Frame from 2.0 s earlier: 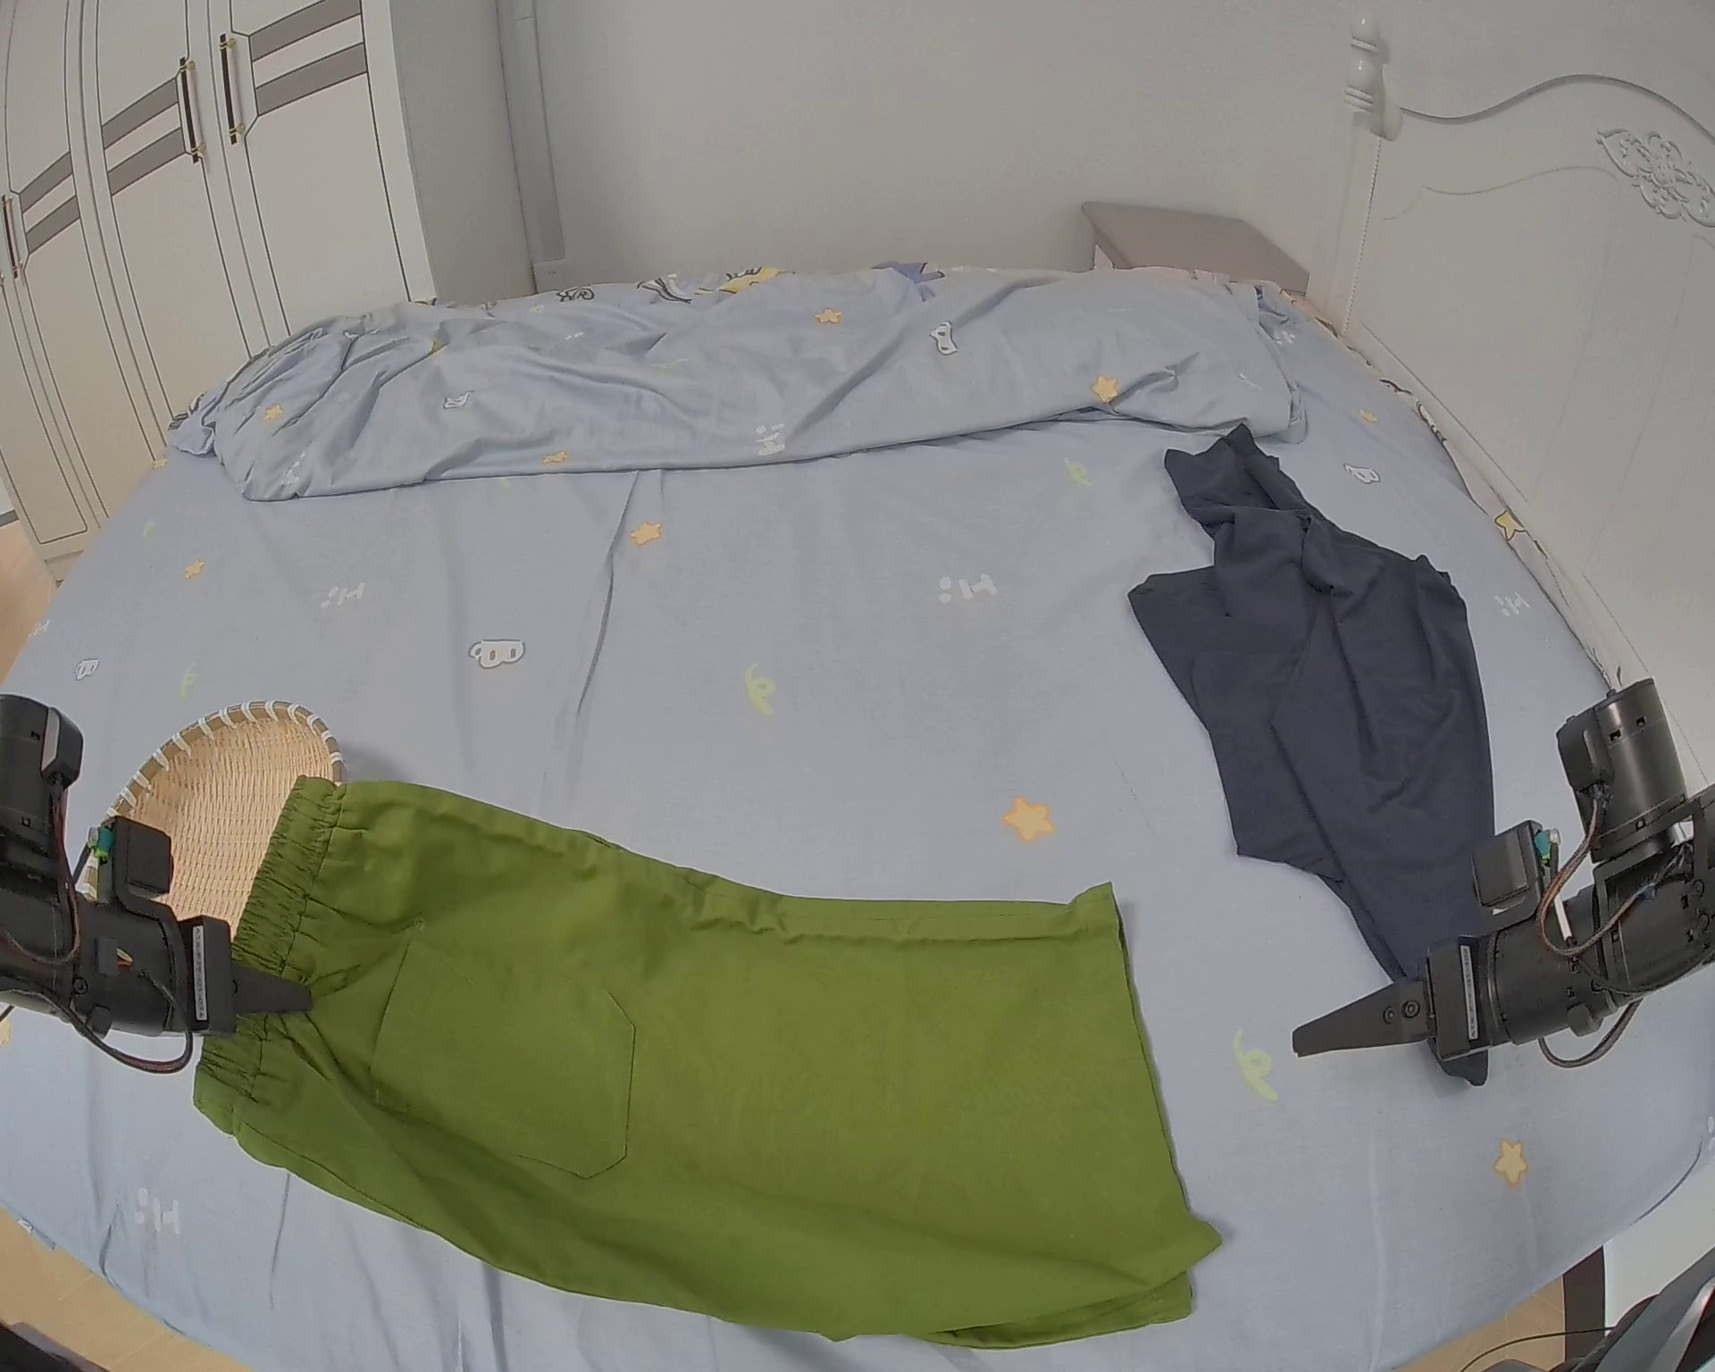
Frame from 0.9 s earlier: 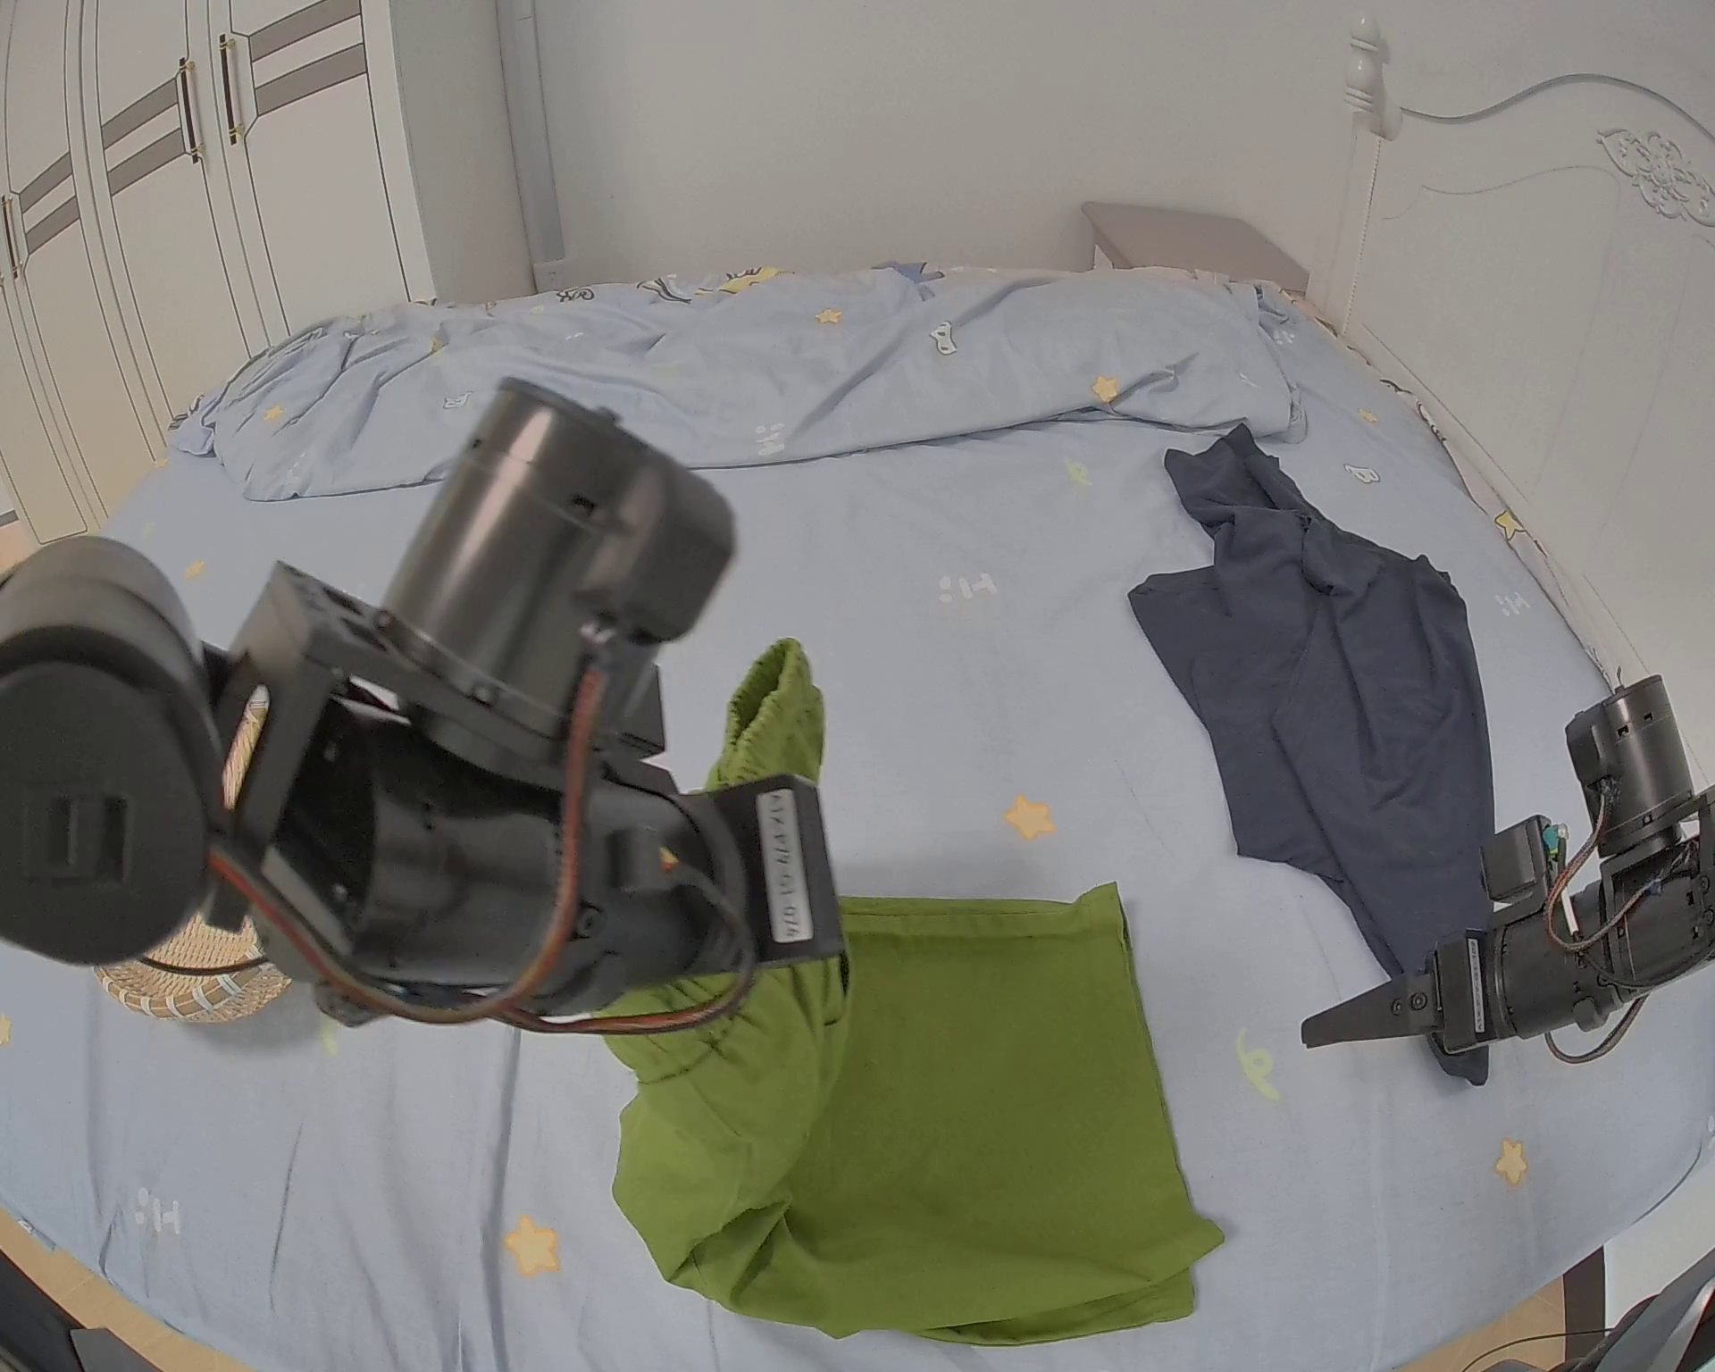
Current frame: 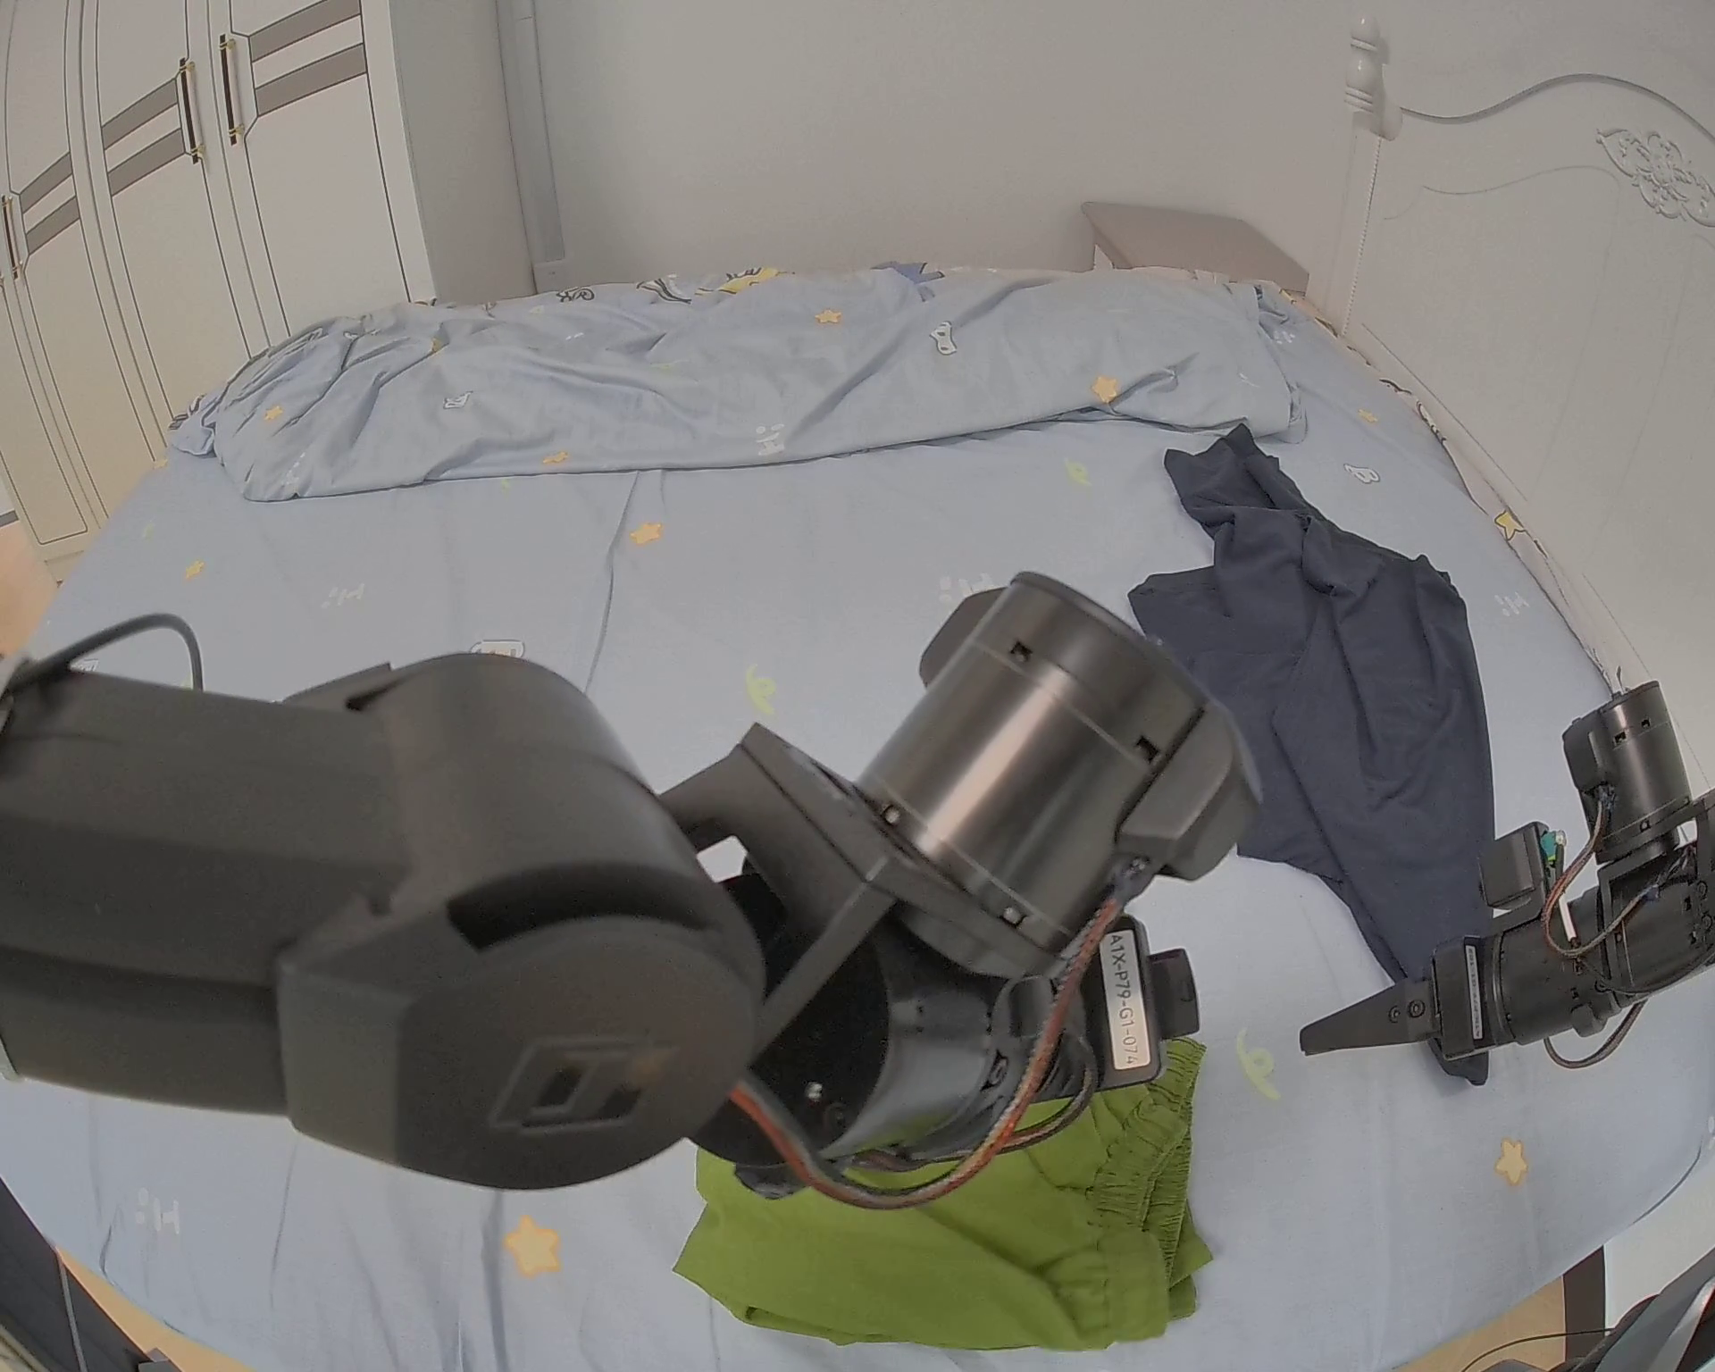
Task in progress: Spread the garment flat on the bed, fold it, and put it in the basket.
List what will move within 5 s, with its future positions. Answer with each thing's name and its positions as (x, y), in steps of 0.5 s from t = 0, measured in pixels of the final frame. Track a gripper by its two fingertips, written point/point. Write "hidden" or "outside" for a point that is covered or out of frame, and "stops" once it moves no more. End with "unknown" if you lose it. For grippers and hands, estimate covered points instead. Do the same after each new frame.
robot's left gripper: (947, 1032)/(1167, 992) (807, 965)/(1002, 882) (619, 1030)/(727, 1017) (629, 1079)/(732, 1068) (635, 1078)/(739, 1068) (637, 1076)/(743, 1068) (637, 1080)/(742, 1074) (635, 1084)/(741, 1078) (638, 1090)/(744, 1084) (641, 1094)/(746, 1087) (670, 1089)/(766, 1071)
robot's right gripper: (1307, 1040)/(1396, 1031) (1271, 1061)/(1362, 1043) (1160, 1077)/(1252, 1058) (1113, 1152)/(1207, 1124) (1071, 1139)/(1164, 1111) (1073, 1133)/(1153, 1107) (1117, 1109)/(1130, 1104) (1069, 1021)/(1083, 1017) (1086, 961)/(1100, 956) (1089, 989)/(1118, 979) (1102, 1048)/(1199, 1014)

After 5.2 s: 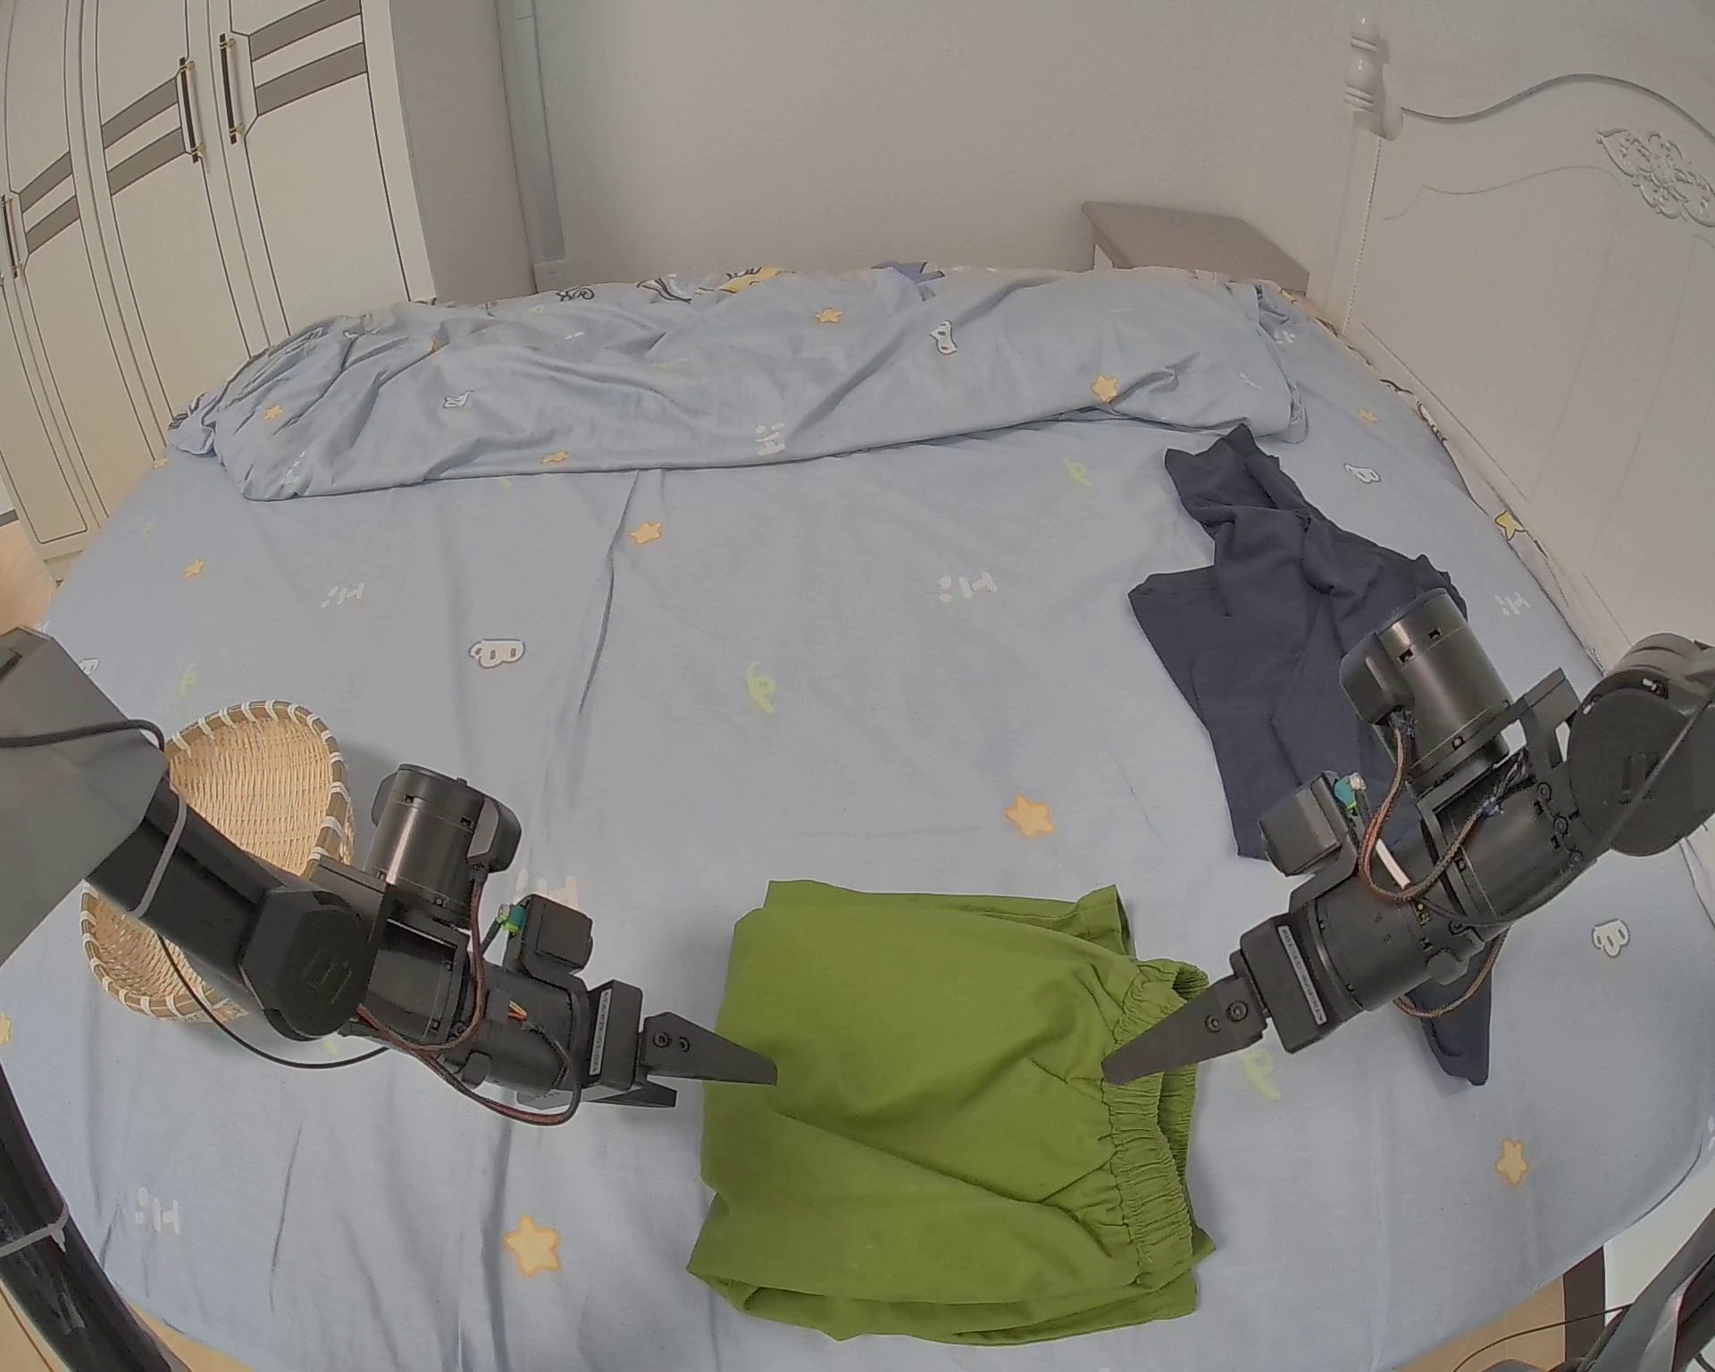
green shorts: (946, 1115) (950, 1117) (954, 1120) (957, 1120) (930, 1093) (803, 1034) (706, 992) (728, 1018) (729, 1009) (622, 845) (448, 702)
robot's left gripper: (675, 1089)/(770, 1071) (717, 1090)/(812, 1076) (778, 1118)/(879, 1109) (831, 1123)/(917, 1115) (850, 1075)/(862, 1072) (681, 957)/(693, 954) (662, 929)/(674, 925) (708, 980)/(720, 978) (710, 990)/(722, 991) (597, 798)/(607, 803) (372, 599)/(381, 600)
robot's right gripper: (1111, 1067)/(1208, 1025) (1004, 1174)/(1095, 1118) (1023, 1266)/(1116, 1223) (1027, 1269)/(1120, 1228) (1062, 1156)/(1152, 1126) (1198, 943)/(1273, 953) (1240, 921)/(1309, 932) (1243, 918)/(1311, 928) (1242, 924)/(1310, 933) (1252, 921)/(1319, 930) (1256, 918)/(1322, 925)

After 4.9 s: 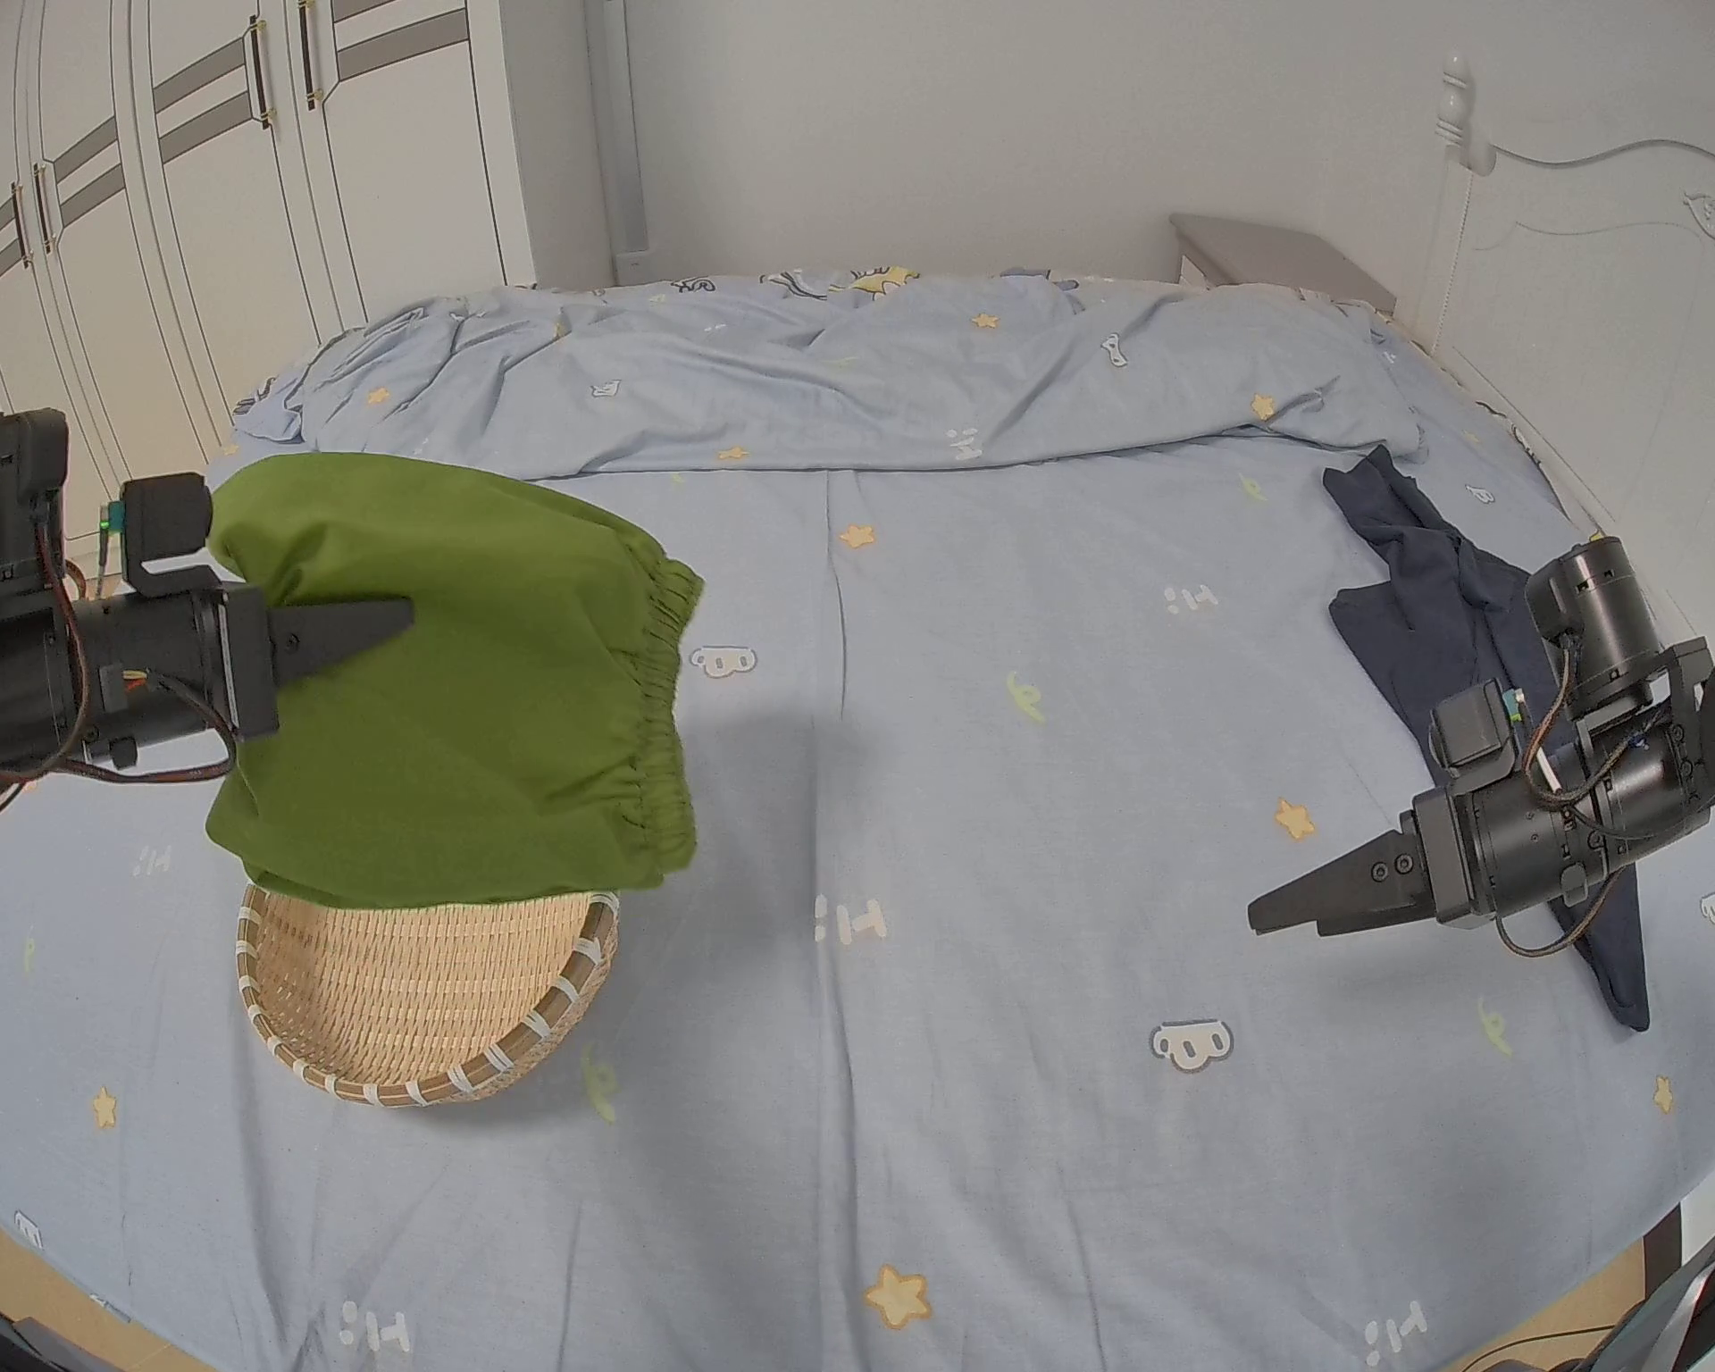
green shorts: (450, 686) (440, 768) (431, 849) (429, 863) stops
robot's left gripper: (391, 602)/(400, 603) (381, 774)/(389, 772) (373, 901)/(381, 898) (312, 871)/(393, 843) (193, 758)/(279, 743) (88, 969)/(167, 1072) (117, 1209)/(228, 1370) (72, 1178)/(197, 1252) (74, 1166)/(202, 1236) (101, 1176)/(213, 1241) (63, 1160)/(178, 1209)
robot's right gripper: (1256, 918)/(1321, 925) (1255, 925)/(1320, 931) (1238, 954)/(1305, 953) (1238, 954)/(1305, 953) (1320, 920)/(1370, 903) (1620, 957)/(1642, 875) (1618, 1267)/(1658, 1117) (1582, 1237)/(1667, 1130) (1633, 1106)/outside (1572, 1165)/(1673, 1084) (1577, 1162)/(1673, 1099)

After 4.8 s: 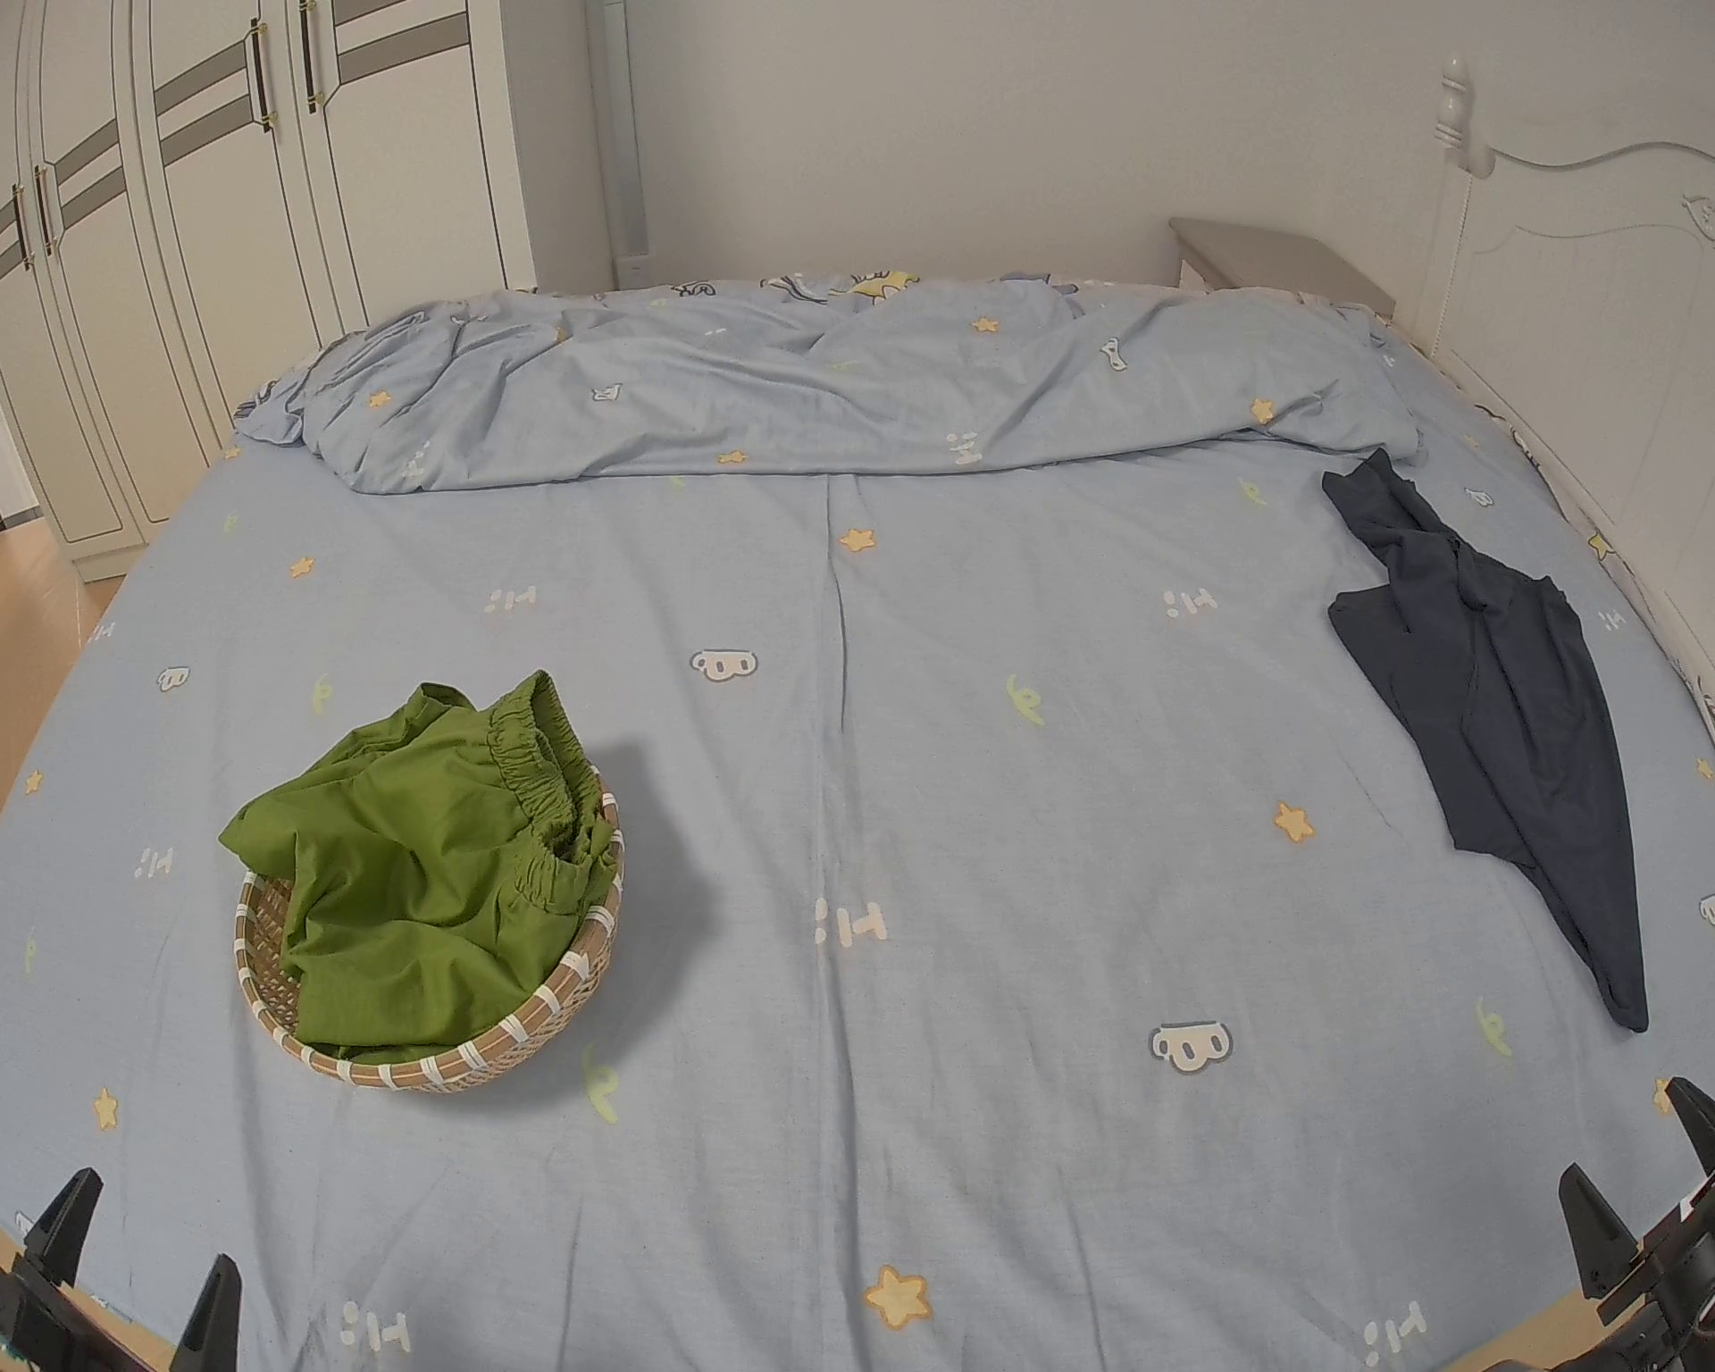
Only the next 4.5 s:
robot's left gripper: (98, 1168)/(231, 1257) (63, 1150)/(201, 1228) (62, 1162)/(170, 1201) (86, 1162)/(209, 1214) (29, 1150)/(144, 1182) (65, 1155)/(189, 1208) (114, 1167)/(250, 1243) (149, 1175)/(281, 1269) (124, 1165)/(247, 1252) (79, 1155)/(200, 1215)

